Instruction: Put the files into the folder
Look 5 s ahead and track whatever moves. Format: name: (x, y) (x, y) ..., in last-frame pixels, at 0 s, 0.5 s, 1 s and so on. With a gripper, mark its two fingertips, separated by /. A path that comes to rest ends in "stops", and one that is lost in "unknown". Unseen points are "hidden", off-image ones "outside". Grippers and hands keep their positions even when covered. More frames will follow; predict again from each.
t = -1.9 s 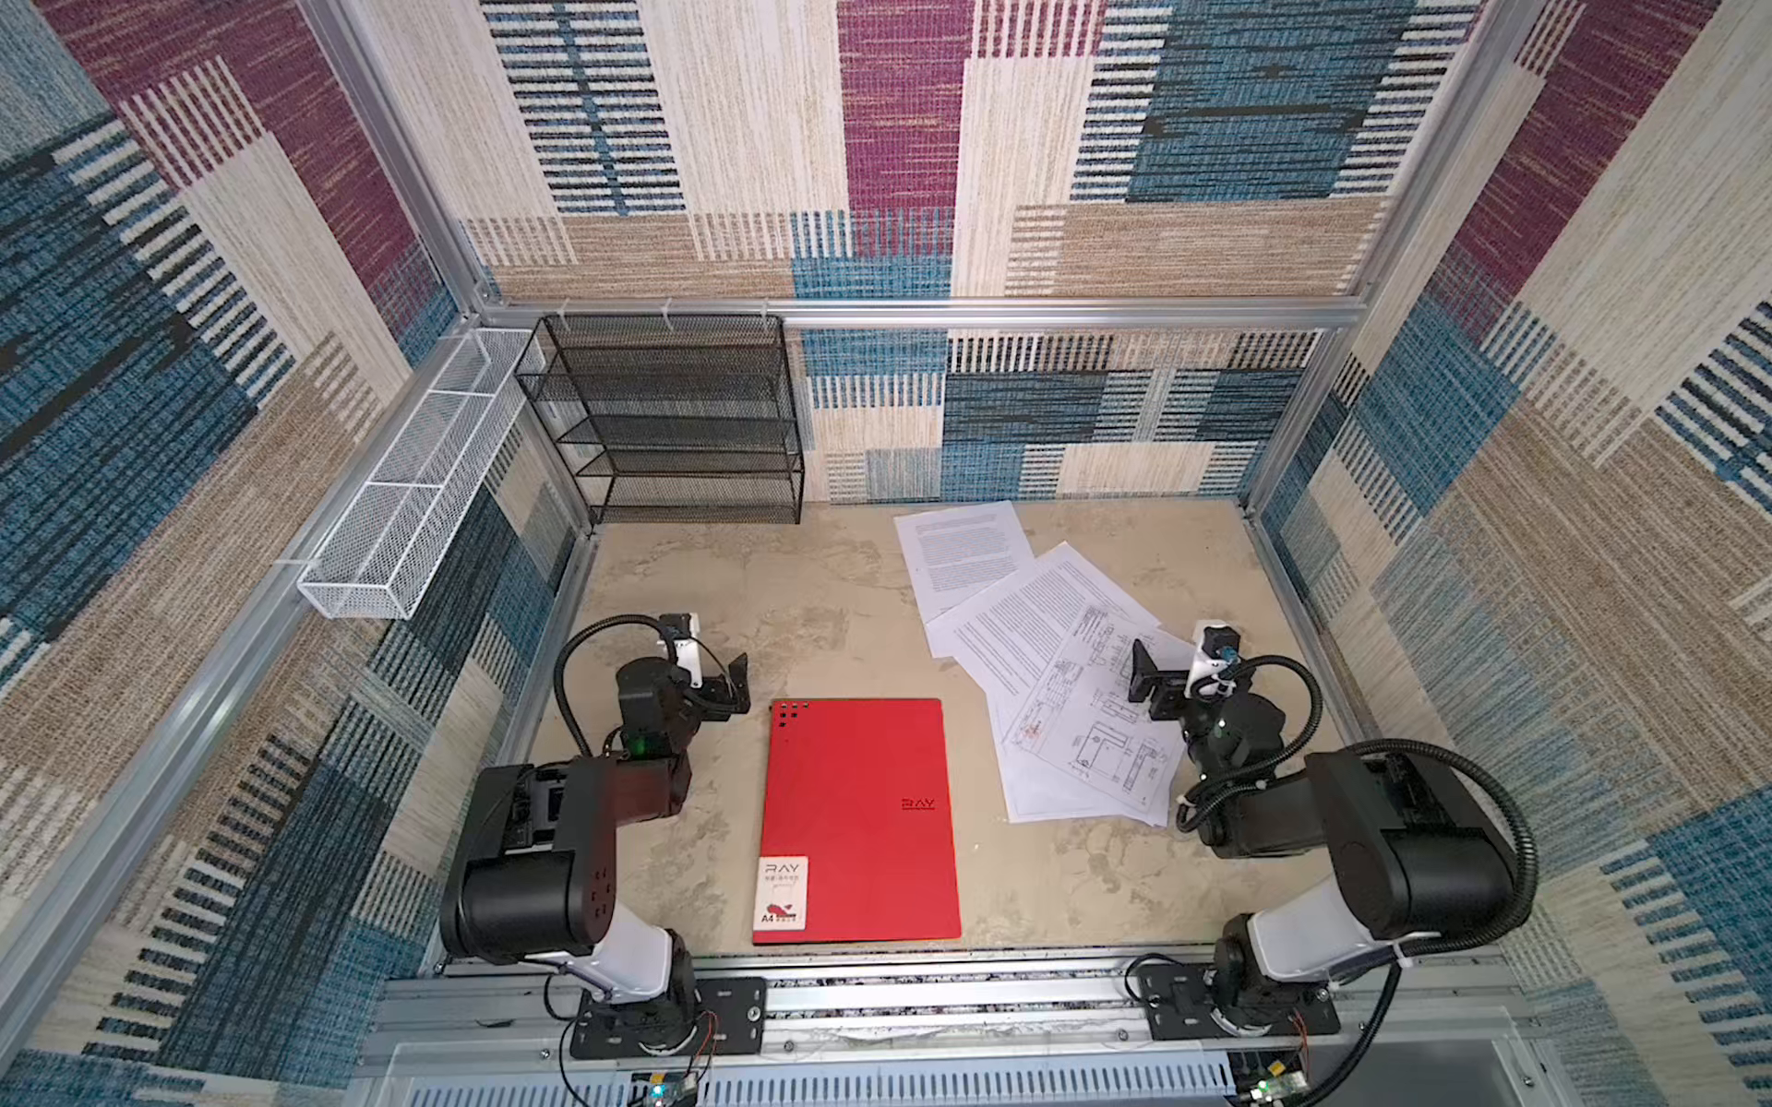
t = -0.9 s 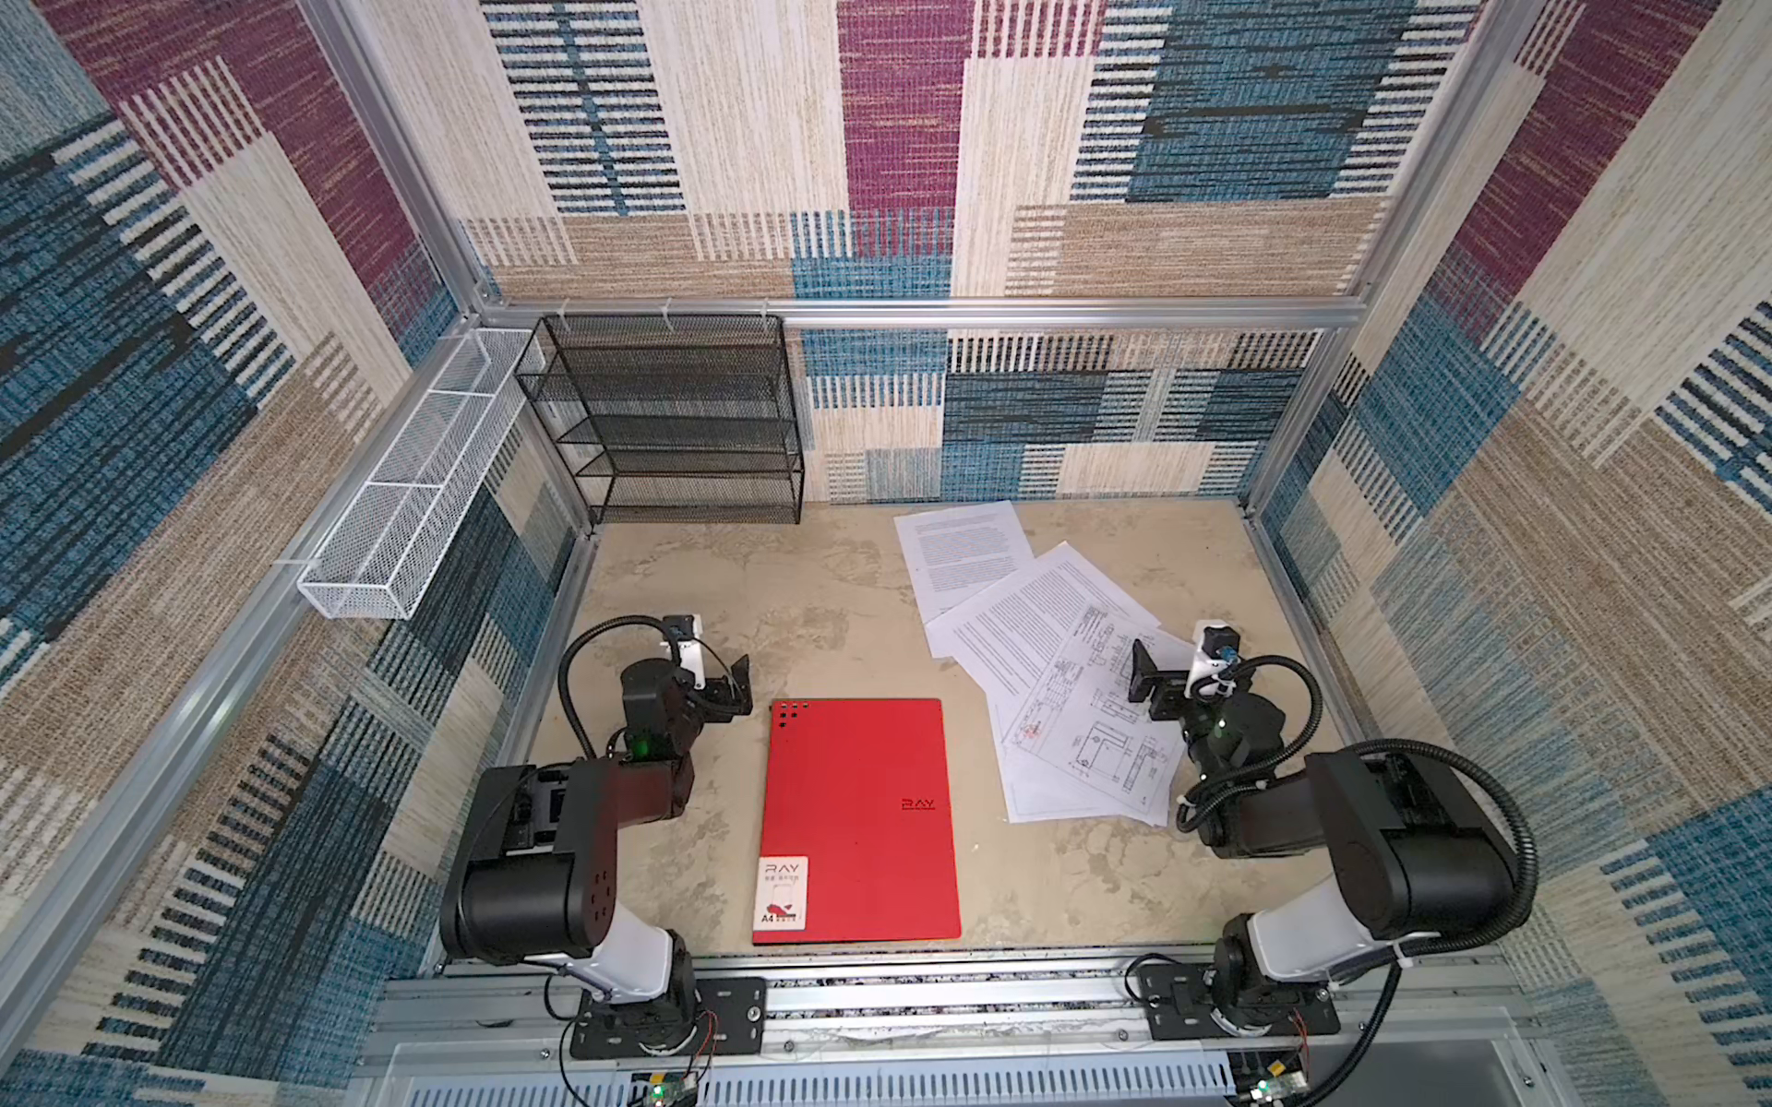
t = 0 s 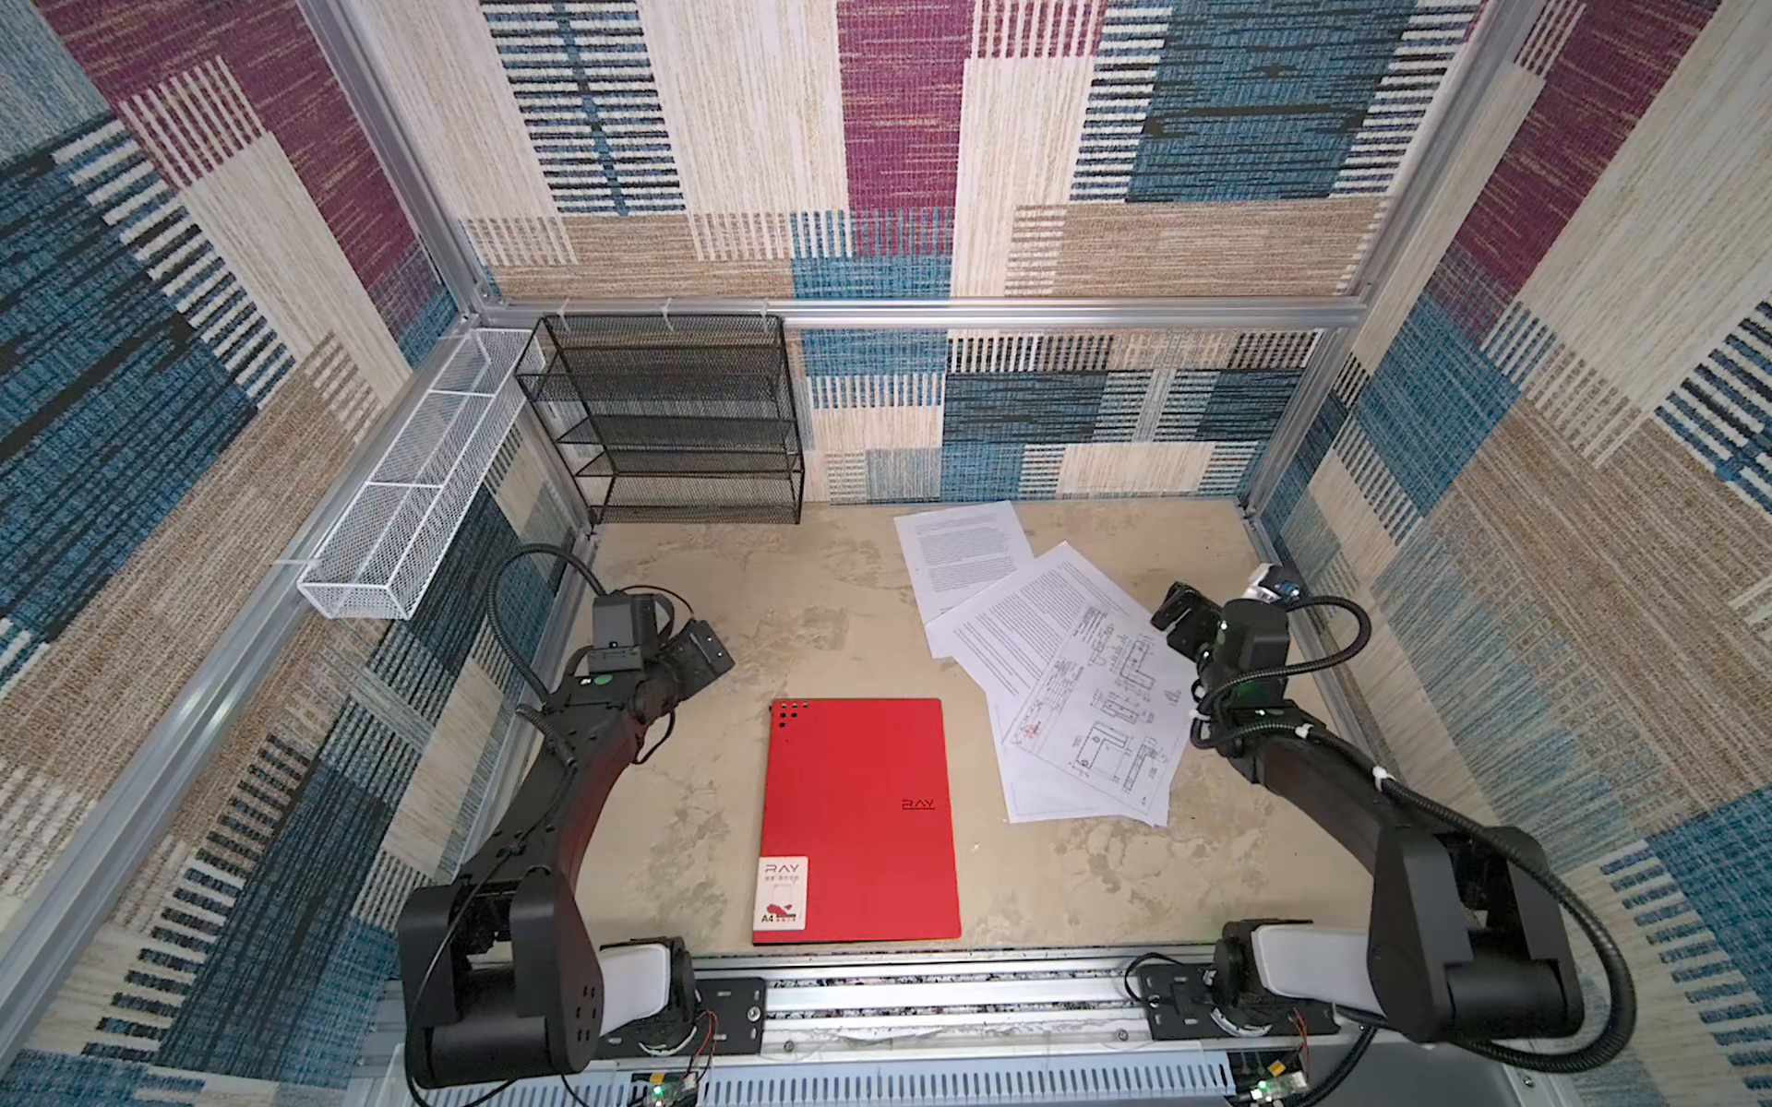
red folder with black interior: (858, 816) (858, 816) (858, 816) (889, 794) (904, 768) (911, 756) (920, 762) (927, 766) (932, 764) (935, 756) (942, 743)
robot's left gripper: (662, 686)/(719, 645) (734, 825)/(793, 784) (760, 840)/(804, 809) (792, 813)/(819, 792) (813, 794)/(836, 775) (819, 786)/(841, 767) (824, 783)/(846, 763) (835, 769)/(857, 749) (845, 758)/(862, 743) stops
robot's right gripper: (1174, 585)/(1232, 622) (961, 708)/(1016, 715) (904, 769)/(958, 770) (911, 727)/(960, 737) (922, 696)/(971, 708) (918, 675)/(969, 687) (927, 700)/(985, 706) (940, 713)/(1004, 719) (956, 713)/(1020, 725) (959, 715)/(1018, 731) (916, 674)/(954, 691)

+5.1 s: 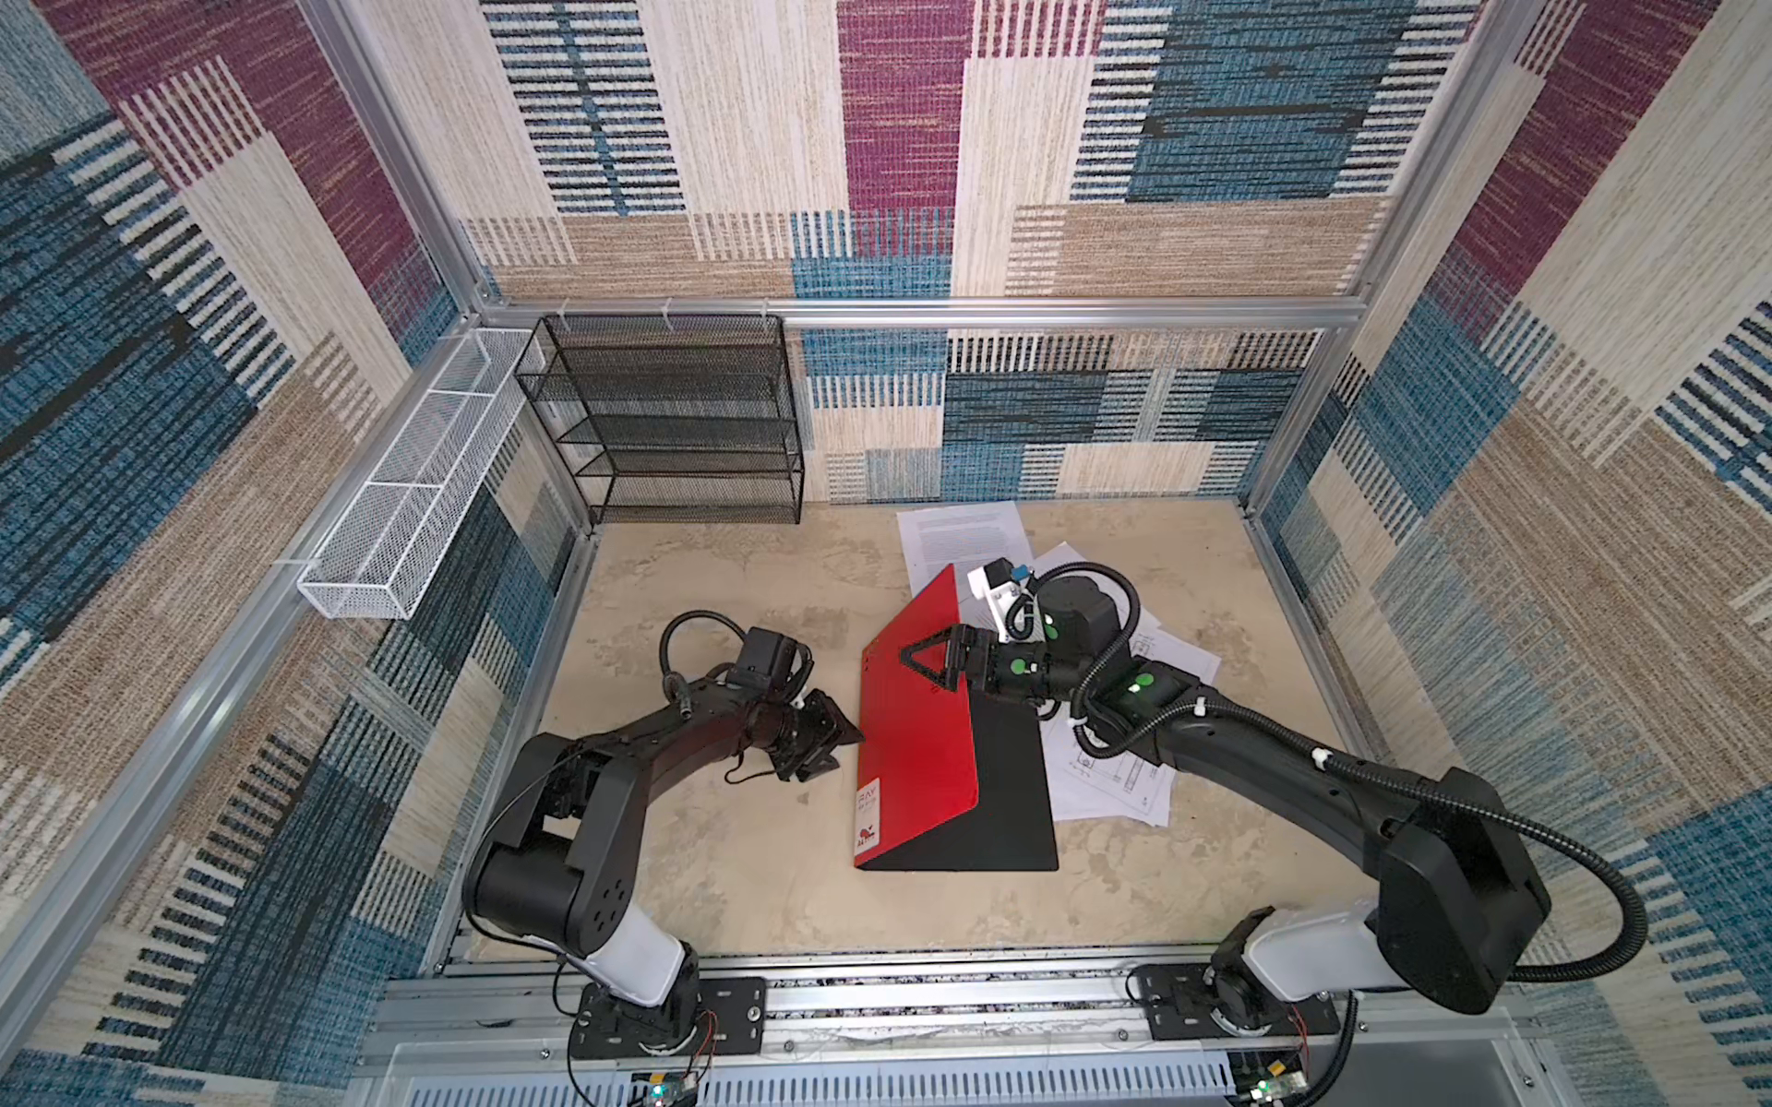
red folder with black interior: (944, 739) (905, 743) (865, 754) (861, 761) (861, 761) (863, 763) (861, 764) stops
robot's left gripper: (839, 758)/(861, 735) (702, 663)/(759, 618) (650, 628)/(703, 580) (824, 699)/(846, 688) (865, 715)/(875, 711) (875, 720)/(875, 720) (875, 723)/(875, 723) stops
robot's right gripper: (903, 655)/(940, 667) (815, 623)/(859, 630) (718, 641)/(766, 640) (857, 731)/(888, 729) (876, 763)/(894, 761) (877, 761)/(893, 760) (876, 760)/(889, 759) (873, 774)/(887, 772) (861, 802)/(877, 799) (867, 795)/(874, 794) (873, 794)/(878, 793)

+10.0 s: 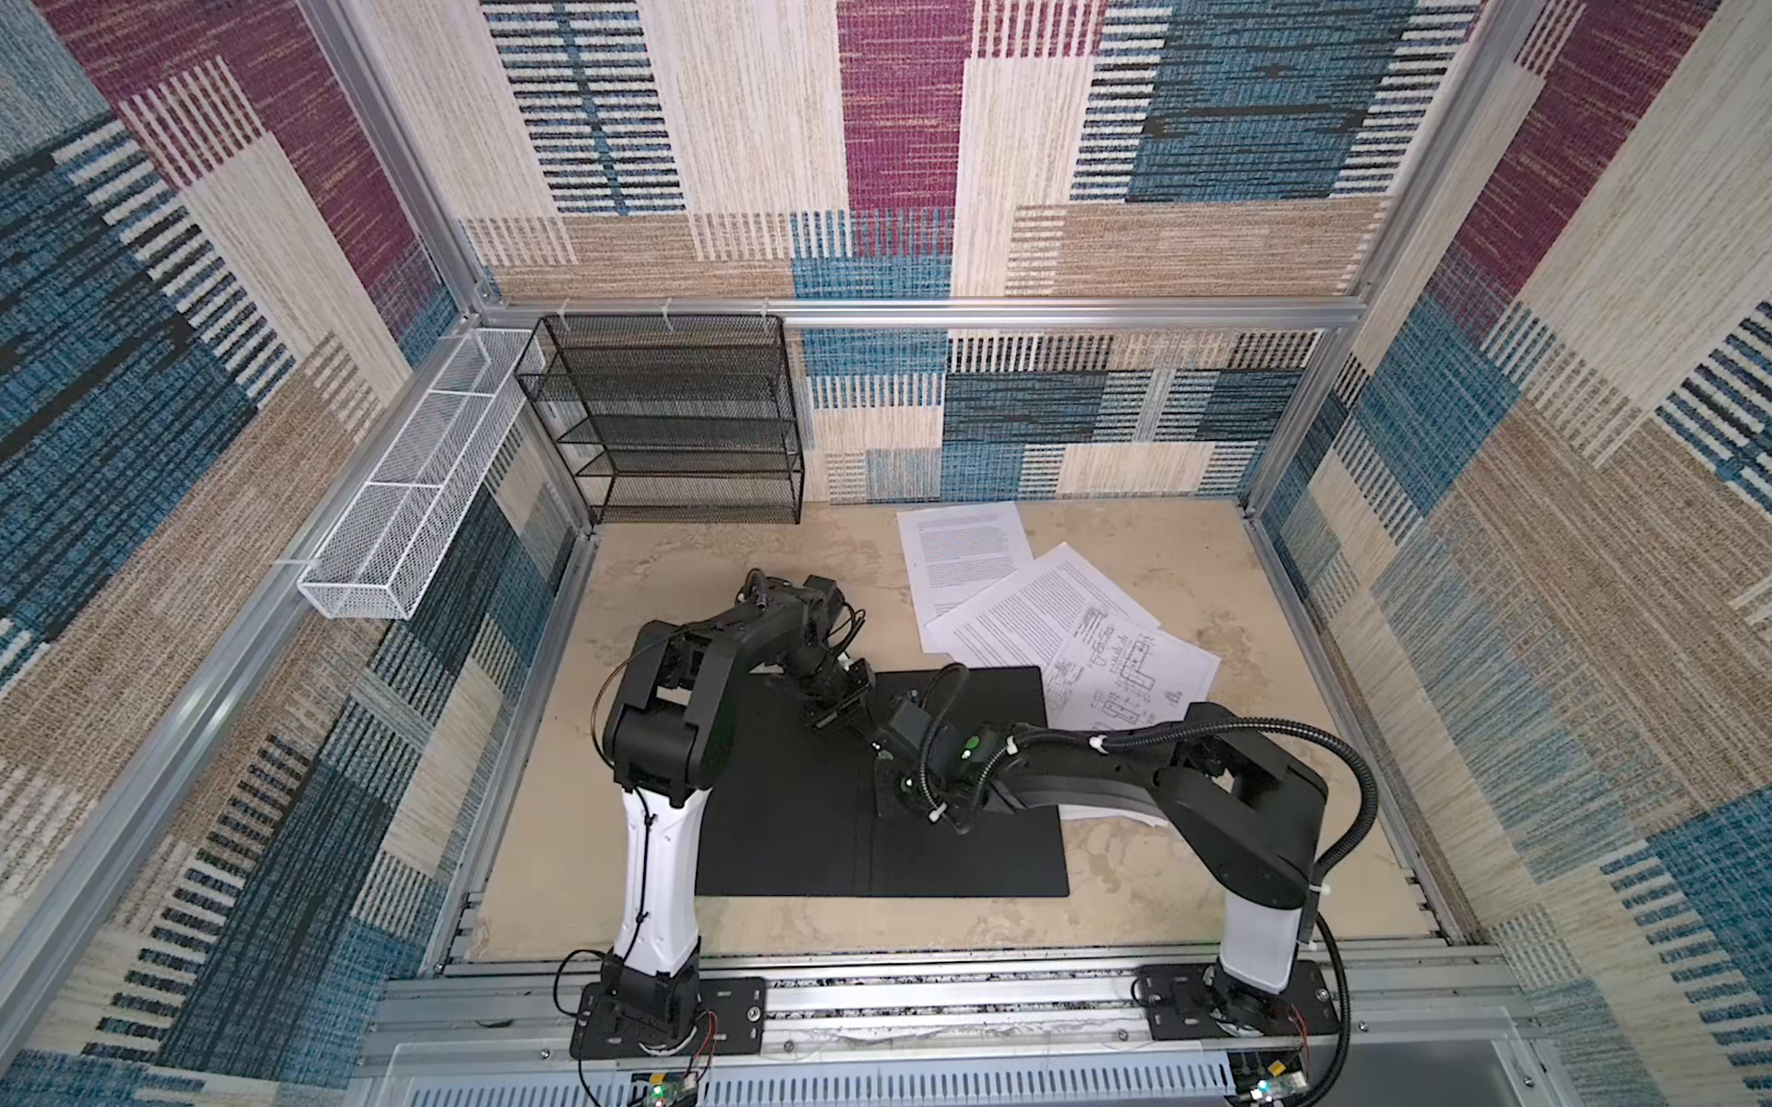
red folder with black interior: (872, 780) (875, 780) (873, 779) (864, 769) (864, 769) (861, 778) (858, 783) (858, 783) (854, 777) (831, 748) (806, 743)
robot's left gripper: (877, 743)/(878, 743) (878, 743)/(878, 742) (878, 742)/(879, 741) (874, 706)/(880, 702) (807, 746)/(846, 711) (795, 799)/(834, 758) (798, 816)/(834, 769) (799, 816)/(834, 769) (797, 816)/(833, 769) (785, 795)/(817, 745) (764, 774)/(793, 725)
robot's right gripper: (887, 802)/(893, 802) (893, 788)/(896, 788) (884, 765)/(896, 765) (901, 760)/(918, 759) (867, 789)/(874, 788) (860, 728)/(868, 727) (874, 724)/(881, 724) (873, 797)/(874, 797) (862, 740)/(863, 739) (861, 661)/(870, 661) (1021, 661)/(1064, 674)

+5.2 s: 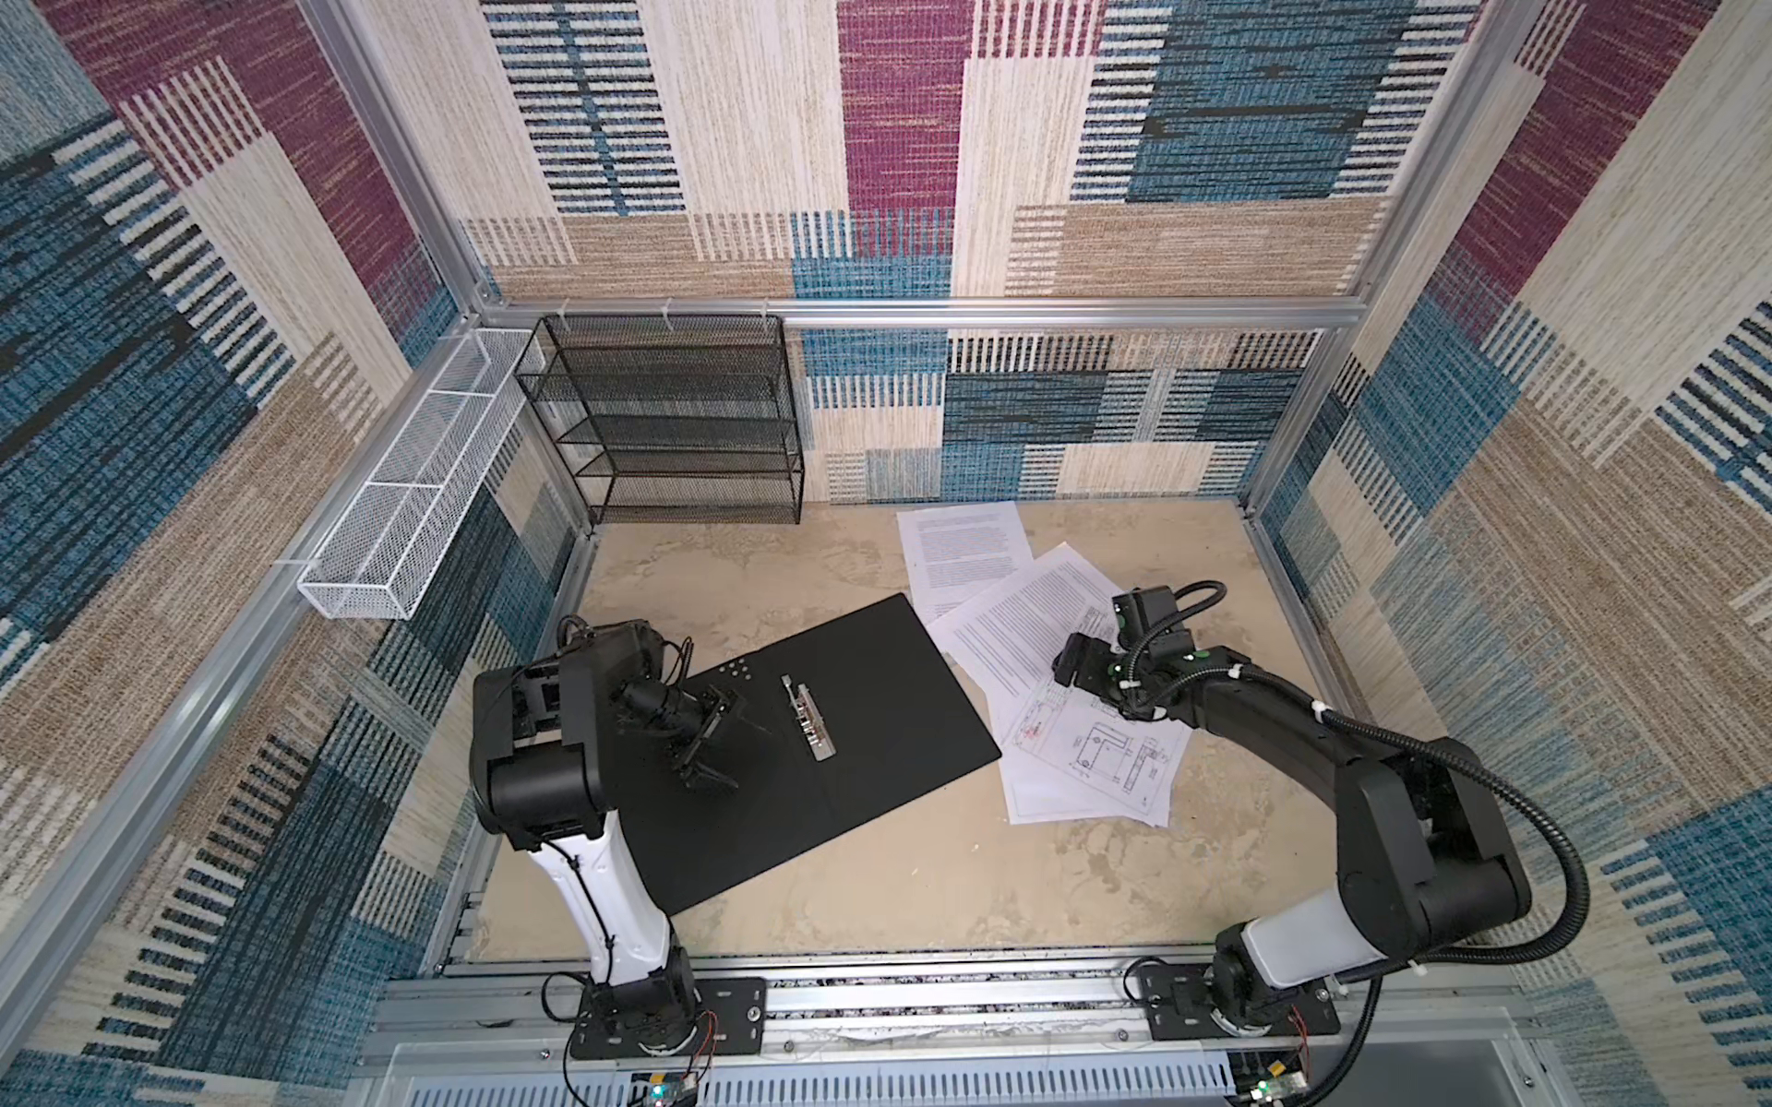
white sheet with technical drawing: (1113, 703) (1113, 703) (1113, 703) (1113, 703) (1107, 700) (1113, 697) (1113, 698) (1115, 697) (1122, 675) (1130, 648) (1052, 576)
robot's left gripper: (738, 781)/(769, 732) (799, 708)/(852, 678) (1023, 693)/(1078, 686) (1042, 743)/(1096, 737) (1037, 753)/(1088, 746) (1036, 755)/(1086, 746) (1036, 756)/(1084, 746) (1038, 757)/(1084, 746) (1038, 757)/(1082, 745) (1044, 714)/(1099, 699) (794, 700)/(840, 657)
robot's right gripper: (1055, 663)/(1108, 688) (1140, 654)/(1193, 698) (1165, 660)/(1215, 708) (1159, 666)/(1203, 715) (1136, 668)/(1174, 714) (1136, 684)/(1174, 733) (1140, 668)/(1183, 715) (1124, 687)/(1159, 722) (1141, 699)/(1159, 718) (1158, 660)/(1159, 661) (1038, 566)/(1039, 566)

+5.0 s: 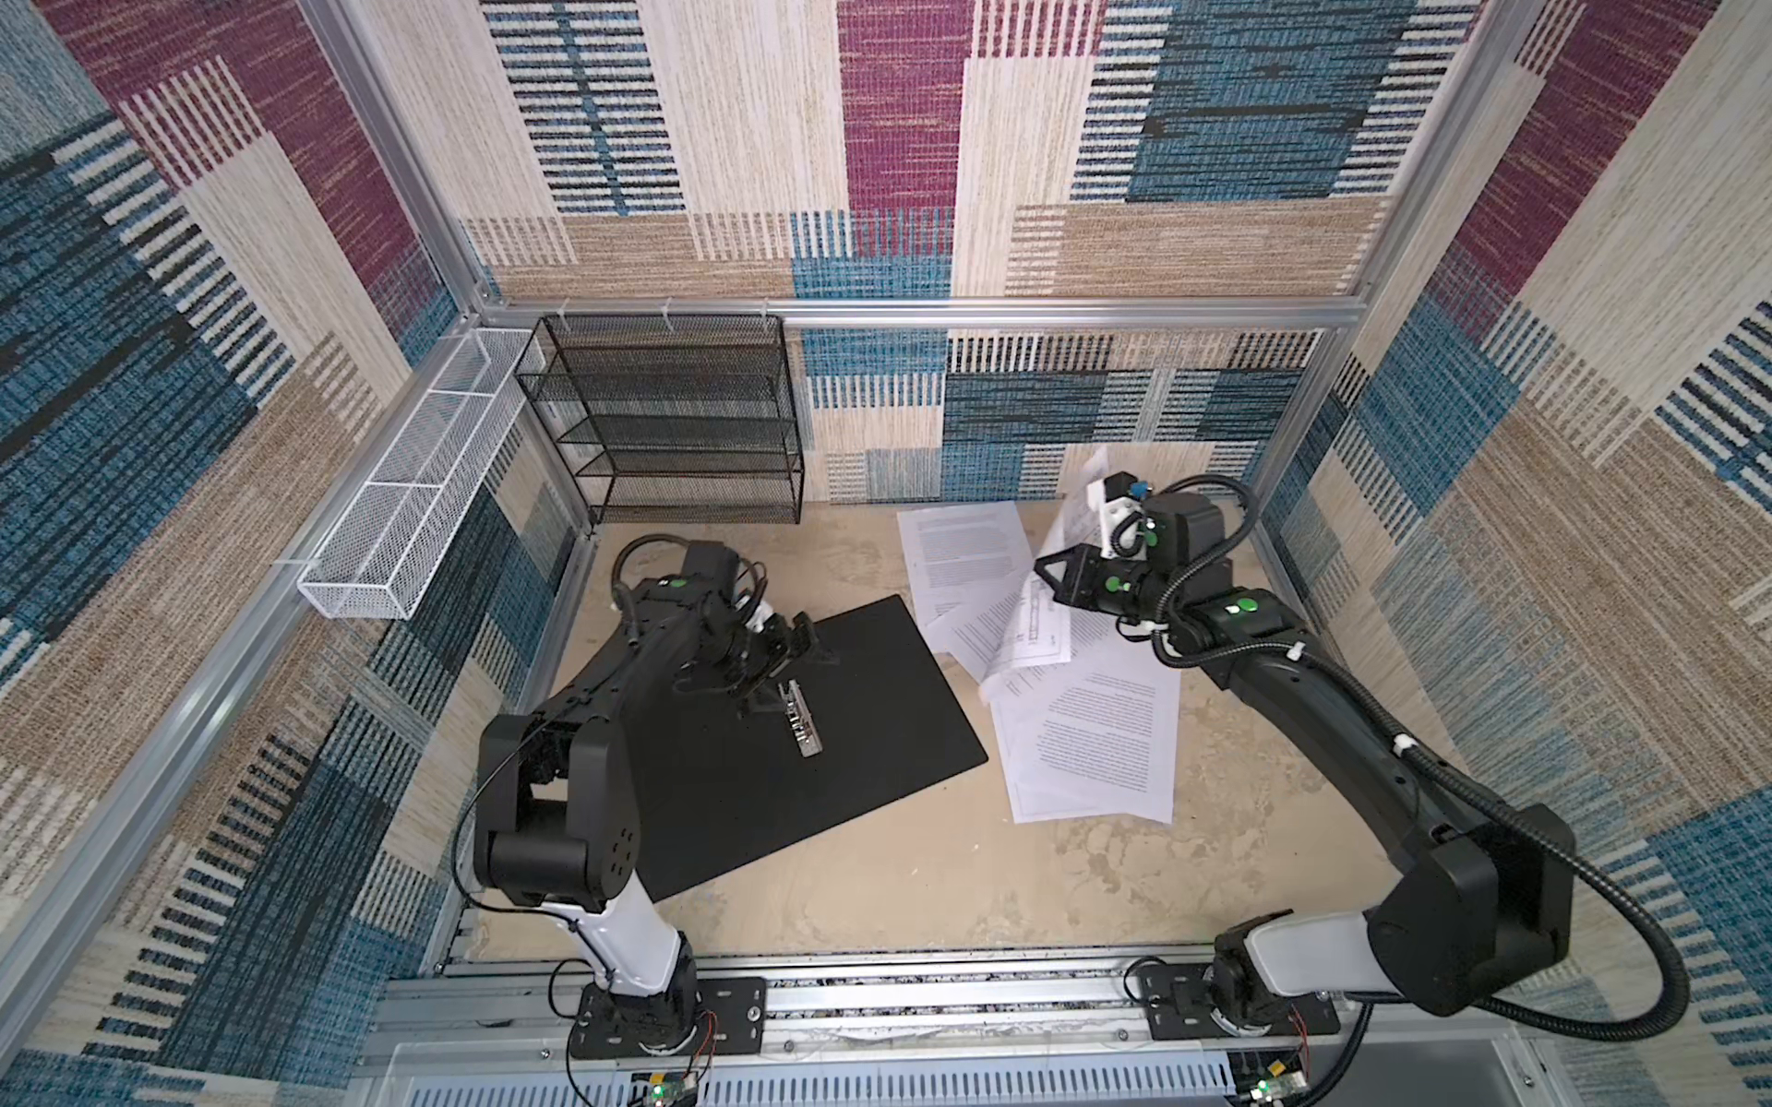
white sheet with technical drawing: (1052, 576) (903, 603) (888, 641) (873, 679) (868, 695) stops
robot's left gripper: (794, 700)/(841, 657) (731, 715)/(777, 671) (728, 720)/(776, 678) (730, 721)/(777, 680) (730, 723)/(778, 682) (731, 724)/(778, 683) (731, 724)/(778, 684) (730, 724)/(778, 683) (734, 696)/(784, 659) (946, 675)/(1007, 667) (1059, 739)/(1119, 738)
robot's right gripper: (1038, 566)/(1039, 566) (921, 597)/(922, 597) (922, 664)/(923, 665) (914, 685)/(915, 685) (910, 681)/(911, 681) (908, 679)/(920, 681) (909, 677)/(935, 681) (917, 675)/(949, 680) (970, 633)/(1026, 647) (1127, 668)/(1180, 708) (1155, 682)/(1199, 731)

